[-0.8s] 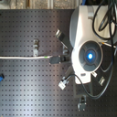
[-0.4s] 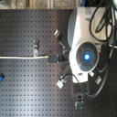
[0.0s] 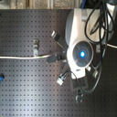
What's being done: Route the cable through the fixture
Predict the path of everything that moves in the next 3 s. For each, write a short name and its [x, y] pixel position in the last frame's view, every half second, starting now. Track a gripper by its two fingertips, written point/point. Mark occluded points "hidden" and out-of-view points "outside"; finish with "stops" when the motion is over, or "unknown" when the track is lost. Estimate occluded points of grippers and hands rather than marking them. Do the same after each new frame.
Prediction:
robot's right gripper: [72, 54]/[71, 53] [68, 50]/[68, 48] [63, 51]/[63, 50] [62, 51]/[61, 50] [58, 53]/[58, 52] stops

